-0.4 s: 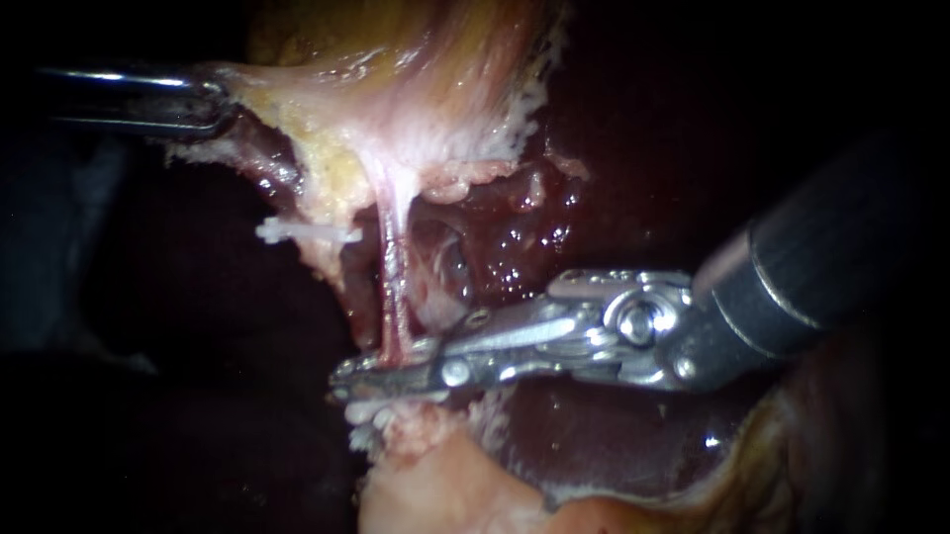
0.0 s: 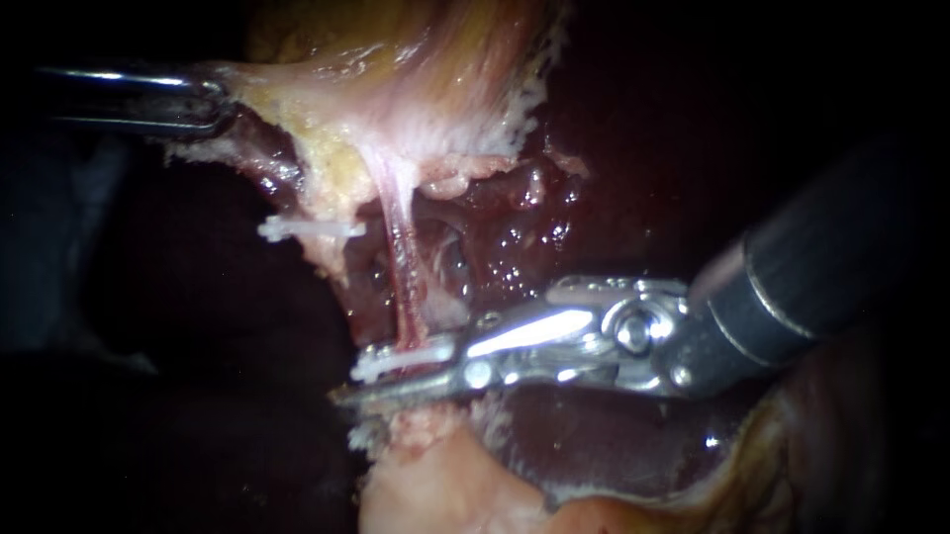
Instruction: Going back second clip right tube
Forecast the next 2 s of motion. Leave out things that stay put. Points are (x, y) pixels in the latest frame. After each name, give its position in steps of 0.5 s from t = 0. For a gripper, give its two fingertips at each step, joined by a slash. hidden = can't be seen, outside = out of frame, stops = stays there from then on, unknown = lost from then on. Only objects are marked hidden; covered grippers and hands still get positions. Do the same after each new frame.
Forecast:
white surgical clip: (404, 357) (404, 341) (404, 340) (416, 339) (429, 338)
yellowish gallbladder: (393, 85) (393, 85) (393, 85) (410, 88) (427, 92)
left gripper: (237, 93)/(235, 123) (237, 93)/(235, 123) (237, 93)/(235, 123) (271, 105)/(267, 135) (304, 117)/(300, 147)
right gripper: (364, 353)/(334, 398) (430, 303)/(383, 384) (537, 261)/(531, 352) (556, 254)/(552, 346) (574, 248)/(573, 341)

